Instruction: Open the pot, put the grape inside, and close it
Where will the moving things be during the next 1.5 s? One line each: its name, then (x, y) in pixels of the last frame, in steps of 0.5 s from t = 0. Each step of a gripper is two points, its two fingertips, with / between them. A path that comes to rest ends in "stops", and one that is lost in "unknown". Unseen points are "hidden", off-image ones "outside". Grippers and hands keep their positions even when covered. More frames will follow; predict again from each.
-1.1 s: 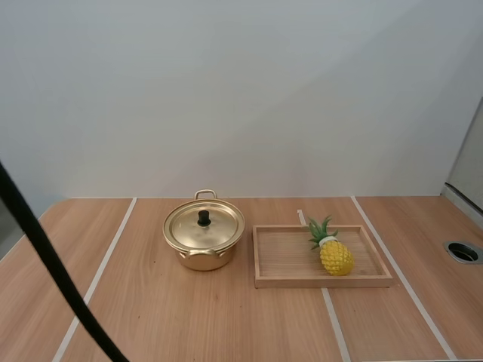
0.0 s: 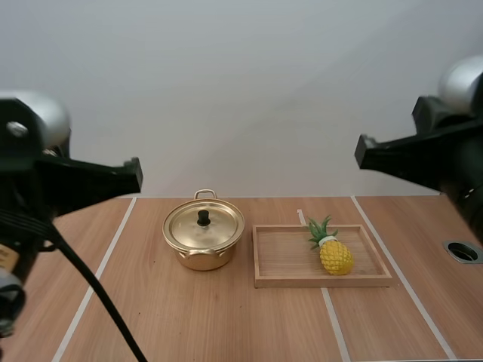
robot's left gripper: (55, 125)/(55, 125) (121, 237)/(121, 237) (131, 261)/(131, 261) (131, 259)/(131, 259)
robot's right gripper: (422, 107)/(422, 107) (368, 220)/(368, 220) (354, 273)/(354, 273) (354, 270)/(354, 270)

